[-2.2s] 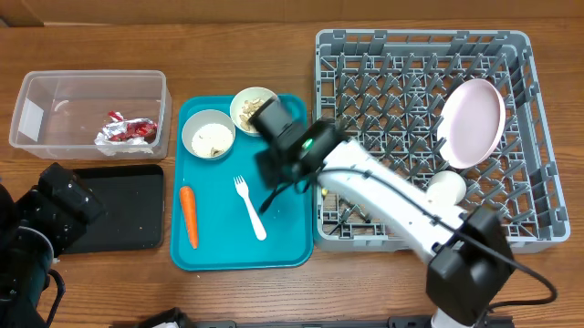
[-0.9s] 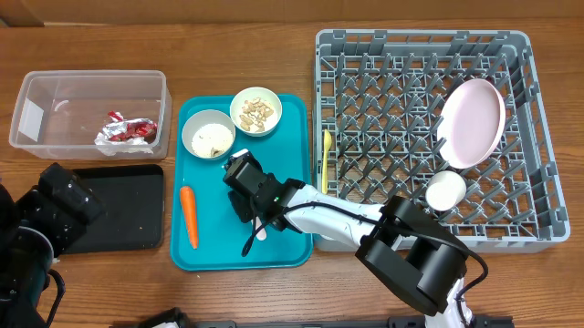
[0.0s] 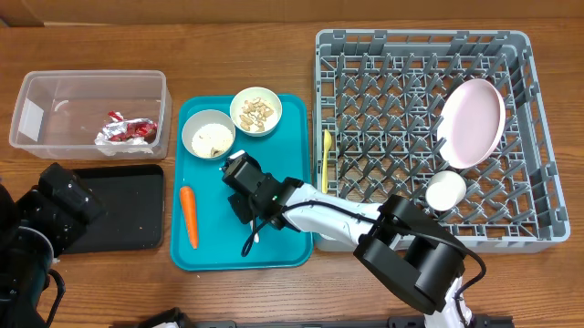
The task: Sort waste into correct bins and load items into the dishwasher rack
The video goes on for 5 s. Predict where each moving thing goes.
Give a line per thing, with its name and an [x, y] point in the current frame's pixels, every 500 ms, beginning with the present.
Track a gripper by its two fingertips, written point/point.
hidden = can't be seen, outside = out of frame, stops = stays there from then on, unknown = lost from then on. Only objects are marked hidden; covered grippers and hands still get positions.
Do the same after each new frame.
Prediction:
white plastic fork: [252, 209] [273, 187] [324, 153] [338, 155] stops
small white bowl: [255, 111] [255, 111] [255, 111] [255, 111] [255, 111] [255, 111] [255, 111] [255, 111] [253, 113] [227, 132] [156, 179]
pale grey bowl: [208, 135] [208, 135] [208, 135] [208, 135] [208, 135] [208, 135] [208, 135] [208, 135] [206, 136] [199, 143] [199, 143]
peanuts: [255, 114] [255, 114] [255, 114] [255, 114] [255, 114] [255, 114] [255, 114] [255, 114] [253, 116] [226, 135] [153, 184]
white rice: [212, 140] [212, 140] [212, 140] [212, 140] [212, 140] [212, 140] [212, 140] hidden hidden [203, 149] [203, 149]
robot's left gripper: [18, 227]/[77, 176] [18, 227]/[77, 176] [18, 227]/[77, 176] [18, 227]/[77, 176] [46, 198]/[101, 155] [177, 115]/[226, 107] [254, 97]/[283, 98] [273, 108]/[292, 111] [278, 117]/[279, 117] [262, 119]/[262, 119] [182, 141]/[182, 140]
robot's right gripper: [244, 196]/[245, 195] [269, 161]/[269, 160] [334, 125]/[337, 124] [322, 128]/[354, 118] [427, 81]/[482, 99] [443, 96]/[497, 119] [442, 103]/[496, 126] [442, 103]/[496, 126] [442, 105]/[496, 128] [441, 113]/[496, 136] [443, 113]/[497, 137]

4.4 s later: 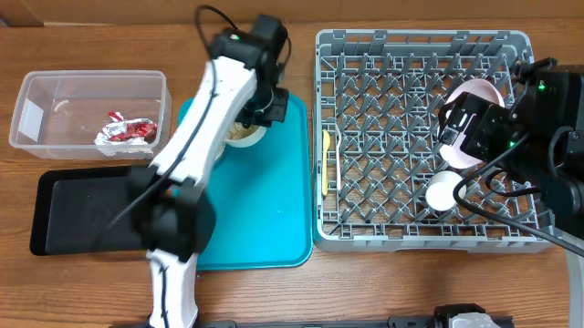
small white bowl: [242, 122] [170, 169] [104, 213] [125, 203] [123, 181] [122, 192] [129, 200] [124, 195] [110, 187] [103, 184] [130, 161]
peanuts: [241, 125] [167, 174] [99, 220] hidden hidden [122, 225] [128, 226] [128, 225] [125, 223] stops
robot's left gripper: [268, 123]/[268, 123] [209, 132]/[210, 132] [128, 192]/[128, 192] [134, 191]/[134, 191] [127, 178]/[127, 178] [120, 187]/[120, 187] [126, 191]/[126, 190] [125, 190]/[126, 190] [110, 183]/[110, 183] [100, 179]/[100, 179] [120, 169]/[120, 169]
robot's right gripper: [442, 113]/[496, 136] [442, 113]/[496, 136] [443, 118]/[497, 141] [442, 121]/[497, 144] [442, 124]/[497, 147] stops

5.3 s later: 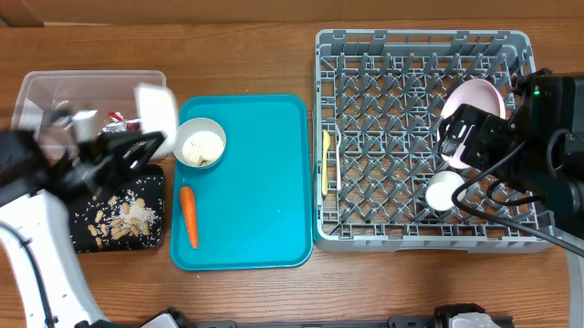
small white bowl: [156, 119] [275, 40] [342, 58] [356, 86] [358, 88] [360, 90] [357, 92] [347, 99] [339, 99] stops
robot's left gripper: [168, 128]/[168, 128] [289, 55]/[289, 56] [347, 65]/[347, 66] [359, 84]/[359, 84] [364, 85]/[365, 85] [368, 89]/[369, 89] [356, 85]/[357, 85] [337, 86]/[346, 84] [301, 101]/[315, 85] [219, 119]/[250, 113] [213, 135]/[230, 135]
robot's right gripper: [442, 127]/[497, 150] [442, 127]/[497, 150] [442, 128]/[497, 151] [442, 128]/[497, 151] [442, 133]/[497, 157] [442, 135]/[497, 159] [442, 136]/[497, 160] [442, 137]/[497, 161] stops

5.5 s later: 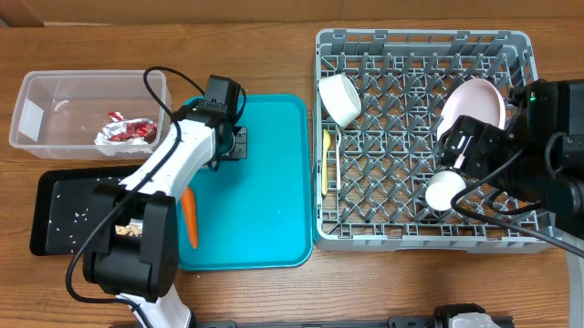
pale grey bowl: [199, 143] [200, 147] [201, 157] [166, 167] [137, 188] [131, 190] [128, 187] [126, 183] [142, 146] [197, 101] [303, 83]
white rice: hidden [203, 153] [203, 163] [167, 175] [133, 197] [127, 204] stops
robot's left gripper: [224, 149]/[233, 149] [227, 149]/[228, 149] [227, 159]/[227, 159] [192, 155]/[192, 154] [135, 169]/[135, 168] [116, 178]/[116, 178] [107, 174]/[107, 174] [114, 177]/[114, 177] [140, 163]/[140, 163] [179, 91]/[179, 91] [340, 87]/[340, 87]

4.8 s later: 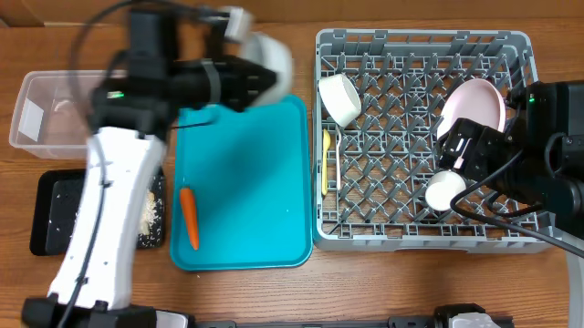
pale grey bowl: [266, 69] [359, 103] [350, 119] [353, 132] [374, 120] [373, 135] [362, 141] [349, 148] [338, 153] stops
robot's left gripper: [281, 76]/[281, 76] [365, 100]/[366, 100] [361, 116]/[361, 116] [360, 141]/[360, 141] [379, 111]/[379, 111] [378, 133]/[378, 132] [364, 138]/[366, 137] [337, 160]/[346, 154] [284, 167]/[303, 160] [186, 158]/[224, 150] [170, 184]/[205, 176]
robot's right gripper: [439, 145]/[494, 168] [439, 150]/[495, 173] [440, 152]/[495, 175] [440, 155]/[496, 178] [440, 155]/[496, 178] [440, 155]/[496, 179] [440, 155]/[496, 179] [441, 155]/[497, 178] [441, 155]/[497, 178] [444, 122]/[499, 145] [445, 117]/[499, 140]

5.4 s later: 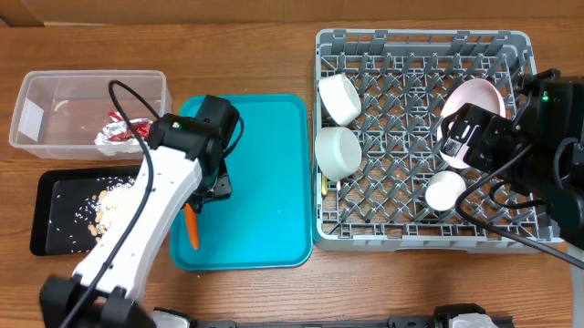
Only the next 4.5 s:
orange carrot: [189, 216] [189, 216] [189, 216] [190, 216] [195, 216] [196, 218] [192, 210] [181, 217] [169, 225] hidden
robot's left gripper: [184, 201]/[210, 195] [179, 198]/[208, 189] [174, 209]/[200, 199] [183, 210]/[204, 202] [187, 213]/[200, 208] [190, 214]/[197, 211] [185, 203]/[193, 199] [175, 206]/[184, 202] [154, 214]/[164, 209] [119, 205]/[129, 198]
robot's right gripper: [444, 124]/[499, 148] [448, 126]/[504, 150] [448, 133]/[504, 157] [448, 134]/[505, 158] [448, 135]/[505, 158] stops

